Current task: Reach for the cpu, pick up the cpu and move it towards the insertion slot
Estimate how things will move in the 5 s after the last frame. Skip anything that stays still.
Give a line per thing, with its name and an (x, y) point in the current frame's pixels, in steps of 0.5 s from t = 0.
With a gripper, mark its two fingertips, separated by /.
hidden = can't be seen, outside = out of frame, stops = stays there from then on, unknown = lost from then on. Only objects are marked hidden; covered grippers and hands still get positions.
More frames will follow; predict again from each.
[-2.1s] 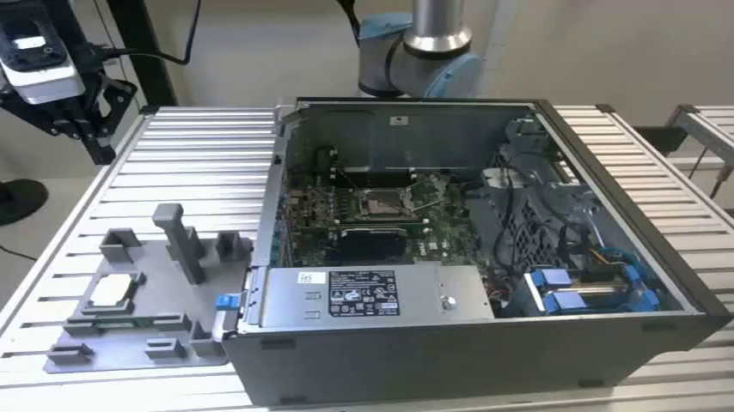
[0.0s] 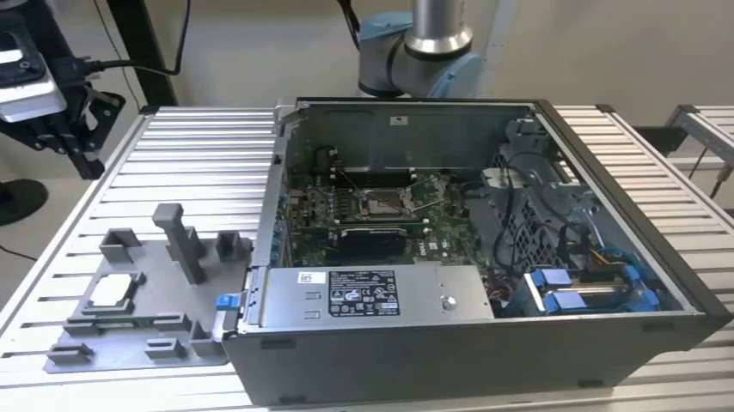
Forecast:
black two-finger gripper: (89, 176)/(97, 175) (80, 191)/(89, 189) (71, 205)/(80, 203) (65, 213)/(75, 212) (65, 213)/(75, 212) (73, 204)/(83, 203) (73, 194)/(83, 193) (66, 188)/(75, 187) (54, 185)/(63, 184) (52, 185)/(65, 184) (46, 184)/(69, 184)

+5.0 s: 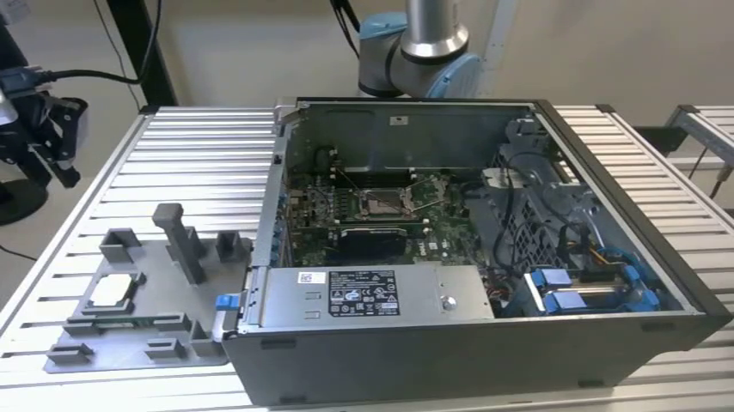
black two-finger gripper: (46, 184)/(69, 184) (37, 184)/(76, 183) (33, 185)/(81, 184) (34, 190)/(83, 189) (35, 195)/(84, 194) (39, 200)/(87, 199) (42, 205)/(90, 204) (46, 211)/(93, 209) (50, 216)/(96, 214) (53, 221)/(98, 218) (55, 223)/(100, 220)

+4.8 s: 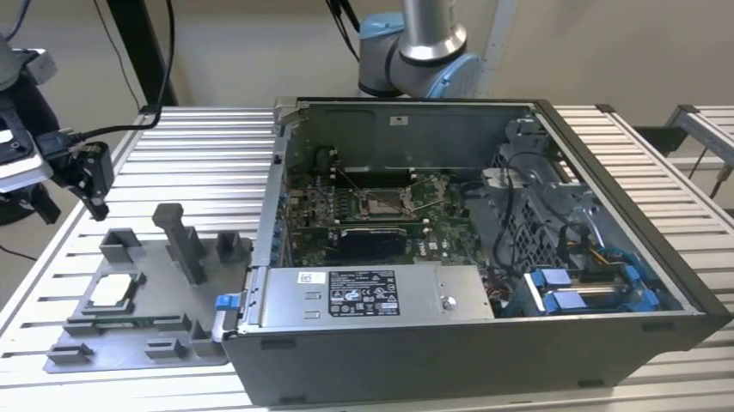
black two-finger gripper: (54, 222)/(99, 219) (56, 225)/(101, 222) (58, 228)/(103, 225) (60, 230)/(104, 227) (62, 232)/(105, 229) (63, 235)/(107, 233) (64, 240)/(109, 237) (67, 246)/(112, 242) (69, 251)/(114, 247) (72, 257)/(115, 254) (73, 264)/(117, 261)

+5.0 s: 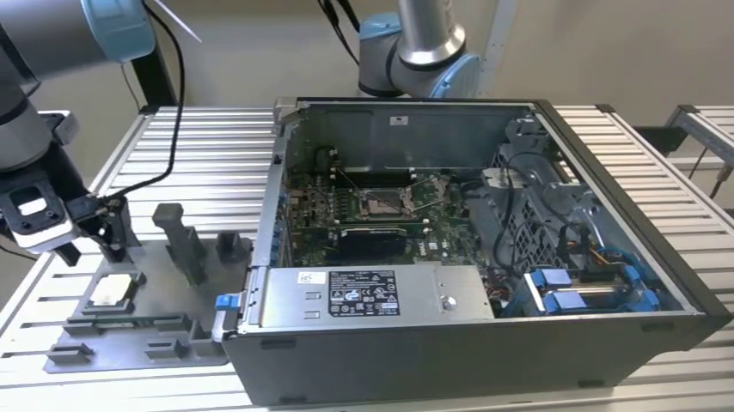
black two-finger gripper: (73, 264)/(117, 261) (76, 270)/(119, 267) (79, 275)/(121, 272) (81, 278)/(123, 276) (84, 281)/(124, 279) (86, 284)/(126, 282) (87, 287)/(127, 285) (87, 290)/(129, 288) stops

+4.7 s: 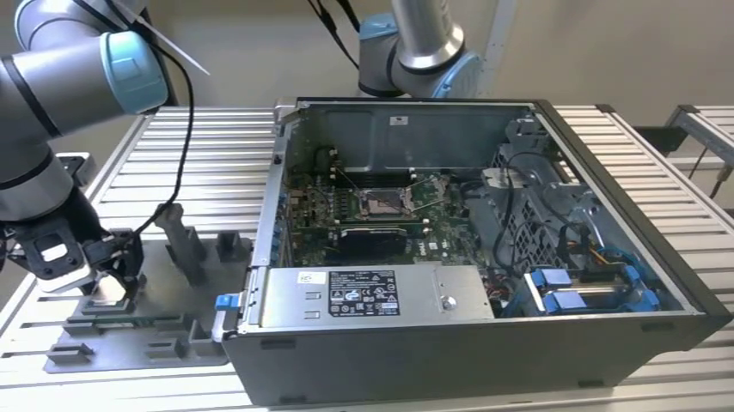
silver square CPU: (111, 291) (111, 291) (110, 289) (105, 283) (101, 278) (97, 272) (91, 266) (85, 257) (80, 252) (77, 247) (73, 243)
black two-finger gripper: (89, 294)/(131, 292) (91, 295)/(129, 293) (90, 293)/(127, 291) (87, 288)/(124, 285) (83, 282)/(120, 280) (79, 277)/(117, 274) (74, 270)/(112, 268) (68, 263)/(107, 261) (63, 257)/(102, 255) (59, 252)/(99, 250) (55, 248)/(96, 245)

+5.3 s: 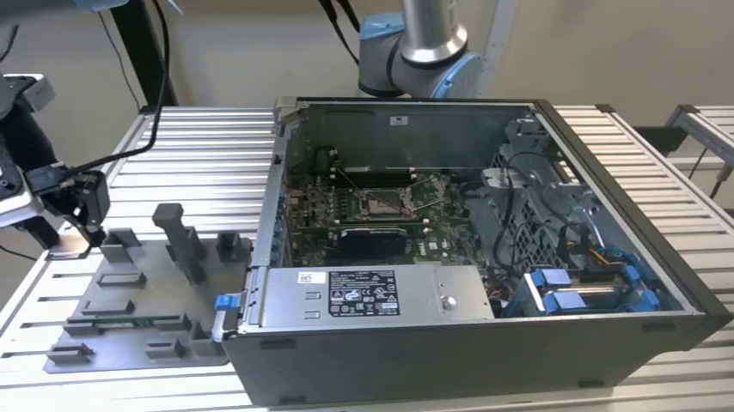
silver square CPU: (71, 240) (60, 228) (48, 216) (37, 204) (28, 194) (22, 186) (17, 180) (17, 180) (17, 180) (26, 180) (33, 180)
black two-finger gripper: (53, 245)/(94, 243) (41, 232)/(84, 230) (28, 219)/(74, 217) (16, 207)/(64, 204) (9, 197)/(56, 194) (4, 188)/(50, 186) (0, 182)/(46, 180) (0, 182)/(46, 180) (0, 182)/(46, 180) (7, 181)/(55, 180) (11, 181)/(62, 180)

